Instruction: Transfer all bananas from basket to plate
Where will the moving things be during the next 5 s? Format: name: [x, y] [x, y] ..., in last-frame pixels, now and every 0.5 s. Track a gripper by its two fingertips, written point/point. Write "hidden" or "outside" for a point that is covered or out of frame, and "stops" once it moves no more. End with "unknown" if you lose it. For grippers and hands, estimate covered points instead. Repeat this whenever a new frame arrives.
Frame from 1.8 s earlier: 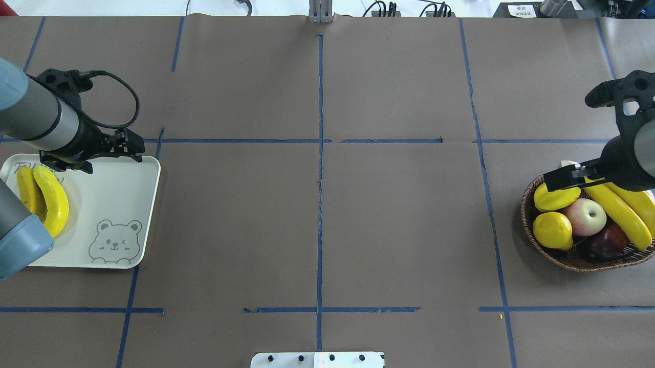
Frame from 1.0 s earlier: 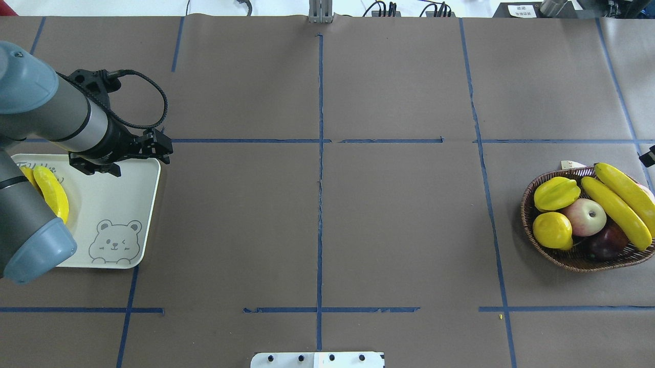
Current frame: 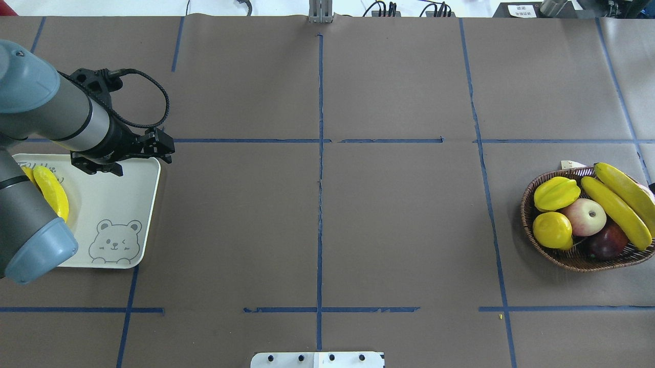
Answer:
yellow banana: [630, 194] [630, 194] [630, 194] [631, 194] [633, 194] [634, 194] [632, 194] [633, 193] [641, 169] [649, 143] [648, 108]
robot's right gripper: [649, 189]/outside [648, 196]/outside [637, 206]/outside [637, 209]/outside [636, 208]/[648, 203] [634, 208]/[644, 203] [633, 206]/[640, 202] [637, 206]/[644, 202] [646, 206]/[653, 202] outside [654, 126]/outside

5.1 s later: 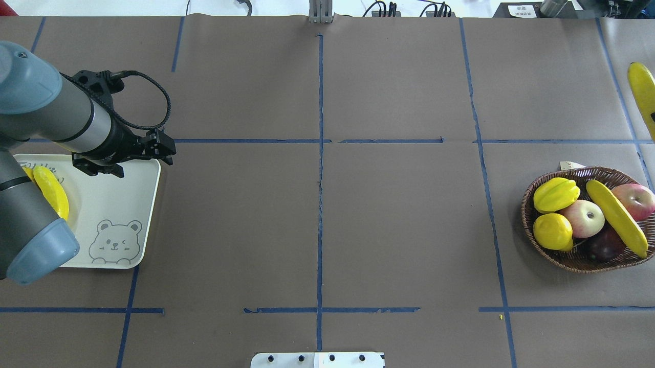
yellow banana: [647, 101] [587, 78] [502, 116] [452, 145] [401, 173] [350, 201] [342, 206] [337, 210] [333, 210] [320, 204] [272, 193]
robot's left gripper: [124, 172]/[168, 161] [126, 171]/[170, 159] [158, 166]/[200, 152] [215, 163]/[251, 143] [262, 157]/[295, 133] [286, 157]/[320, 133] [304, 169]/[339, 144] [315, 190]/[349, 168] [326, 188]/[344, 177] [327, 186]/[342, 176] [315, 173]/[329, 163]
robot's right gripper: [651, 117]/outside [582, 80]/[596, 79] [495, 122]/[511, 122] [419, 174]/[436, 174] [366, 203]/[383, 203] [336, 213]/[355, 212] [322, 218]/[341, 217] [320, 219]/[339, 217] [320, 219]/[339, 218] [318, 220]/[344, 218] [324, 217]/[378, 214]

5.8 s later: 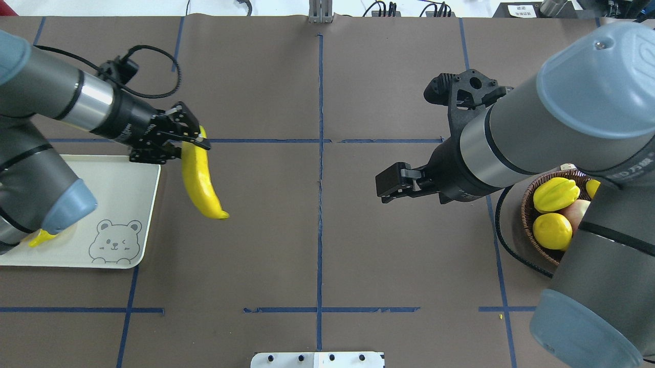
yellow banana: [200, 176] [146, 170] [106, 166] [91, 174] [80, 188] [82, 196] hidden [96, 202] stops
robot's left gripper: [198, 157]/[211, 146] [110, 146]/[123, 135] [107, 147]/[121, 137] [76, 143]/[96, 139] [74, 174]/[96, 174] [66, 193]/[86, 195] [68, 189]/[88, 192] [59, 180]/[100, 185] [59, 161]/[109, 165] [74, 153]/[126, 153] [90, 149]/[142, 148]
robot's right gripper: [384, 197]/[436, 197] [397, 192]/[449, 193] [404, 186]/[456, 188] [408, 183]/[460, 186] [428, 179]/[479, 180] [443, 176]/[494, 175] [445, 173]/[496, 173] [450, 171]/[500, 171] [496, 174]/[547, 171] [570, 177]/[622, 166] [621, 185]/outside

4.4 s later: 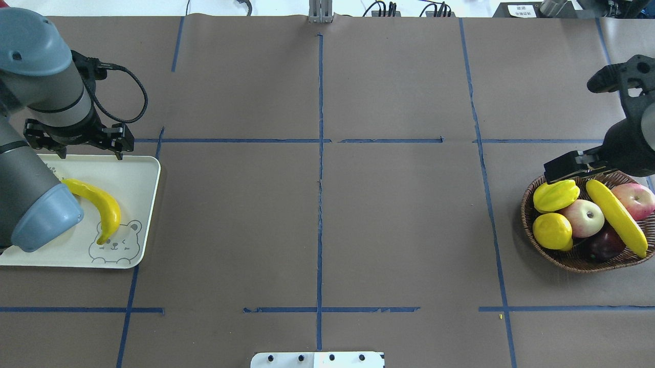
yellow banana: [618, 217] [618, 217] [618, 217] [618, 217] [618, 217] [619, 216] [614, 206] [602, 184] [589, 161] [551, 150] [453, 171]
robot's left gripper: [67, 154]/[119, 156] [88, 149]/[140, 149] [92, 147]/[144, 147] [93, 147]/[146, 147] [94, 147]/[146, 147] [94, 147]/[146, 147] [94, 148]/[147, 147] [94, 148]/[147, 147] [108, 146]/[159, 144] [175, 142]/[218, 130] [232, 141]/[269, 120]
robot's right gripper: [548, 178]/[600, 168] [615, 181]/outside [626, 194]/outside [612, 218]/[647, 199] [607, 234]/[641, 214] [607, 237]/[638, 218] [614, 233]/[631, 223] [626, 225]/[643, 215] [624, 198]/[640, 190] [539, 159]/[556, 154] [436, 186]/[454, 182]

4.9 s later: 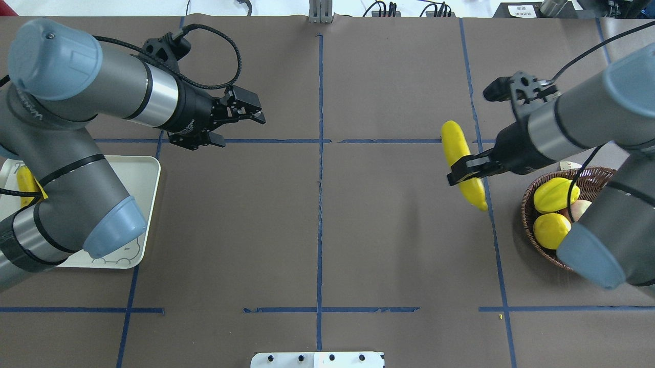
yellow banana: [464, 166] [393, 199] [366, 208] [345, 212] [332, 215] [332, 215] [330, 213] [304, 205] [254, 190] [204, 176] [162, 170]
robot's left gripper: [225, 141]/[262, 120] [264, 150]/[301, 129] [287, 162]/[324, 142] [296, 173]/[333, 153] [306, 191]/[344, 172] [316, 203]/[348, 188] [325, 201]/[342, 193] [321, 197]/[339, 189] [296, 179]/[313, 170] [212, 159]/[227, 150] [153, 151]/[170, 145]
robot's right gripper: [450, 179]/[468, 175] [378, 218]/[397, 212] [334, 239]/[355, 232] [319, 238]/[341, 231] [318, 236]/[340, 229] [318, 235]/[340, 227] [318, 234]/[340, 227] [312, 238]/[356, 224] [351, 244]/[401, 228] [410, 208]/[461, 199] [432, 190]/[483, 184]

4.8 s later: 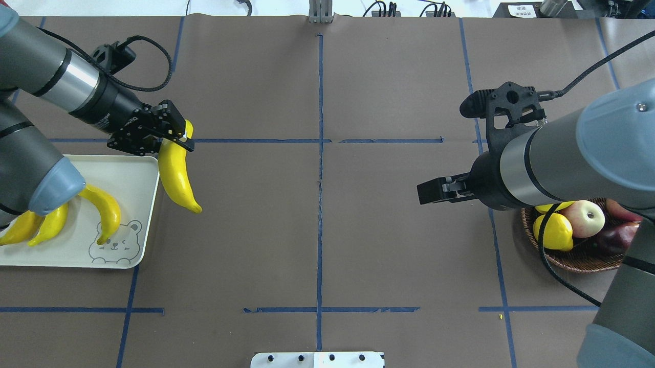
yellow banana: [176, 168] [142, 174] [109, 180] [75, 185] [73, 188] [76, 190] stops
robot's left gripper: [175, 155]/[191, 148] [130, 146]/[149, 143] [75, 149]/[97, 152] [69, 172]/[90, 176] [66, 172]/[87, 177] [67, 176]/[89, 182] [56, 164]/[99, 177] [55, 151]/[100, 164] outside/[12, 116] outside outside
robot's right gripper: [426, 196]/[477, 189] [436, 187]/[487, 181] [438, 186]/[489, 181] [437, 186]/[488, 181] [437, 186]/[488, 181] [437, 186]/[487, 181] [438, 185]/[488, 180] [469, 168]/[520, 161] [554, 142]/[602, 129] [654, 128]/outside outside

